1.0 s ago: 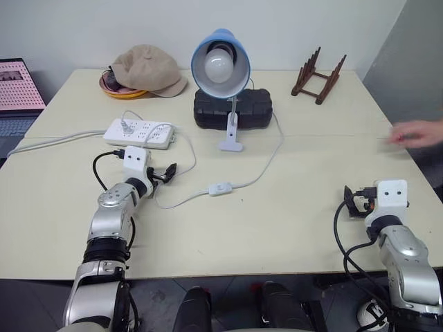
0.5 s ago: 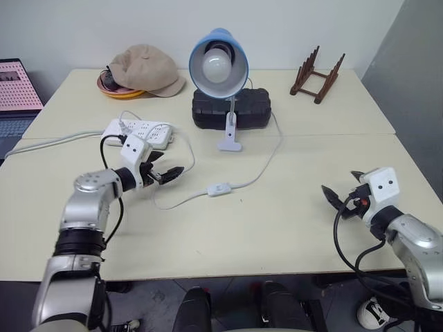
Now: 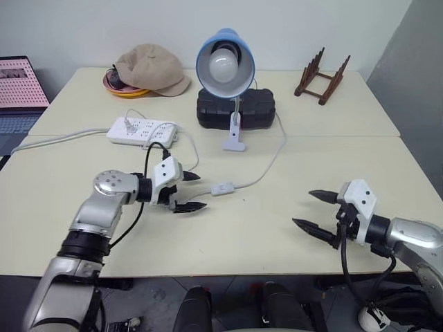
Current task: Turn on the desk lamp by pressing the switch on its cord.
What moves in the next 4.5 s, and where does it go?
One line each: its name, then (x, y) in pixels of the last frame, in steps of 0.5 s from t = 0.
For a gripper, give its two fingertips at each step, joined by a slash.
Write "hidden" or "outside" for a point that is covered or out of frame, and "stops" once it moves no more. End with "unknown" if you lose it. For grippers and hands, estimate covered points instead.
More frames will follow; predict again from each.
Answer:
white inline cord switch: (220, 189) (220, 189) (223, 187) (235, 180) (251, 174) (255, 176) (257, 176) (259, 176) (260, 178) (253, 180)
left gripper: (207, 205)/(201, 178) (215, 198)/(209, 174) (222, 200)/(219, 182) (234, 192)/(230, 180) (249, 185)/(243, 177) (254, 189)/(248, 179) (256, 189)/(250, 180) (257, 191)/(252, 181) (258, 191)/(251, 181) (250, 191)/(245, 182)
right gripper: (292, 219)/(309, 192) (291, 225)/(307, 198) (291, 221)/(309, 196) (281, 214)/(298, 198) (265, 196)/(276, 196) (254, 167)/(262, 184) (250, 170)/(258, 181) (252, 174)/(256, 180) (253, 176)/(257, 181) (274, 196)/(290, 192)

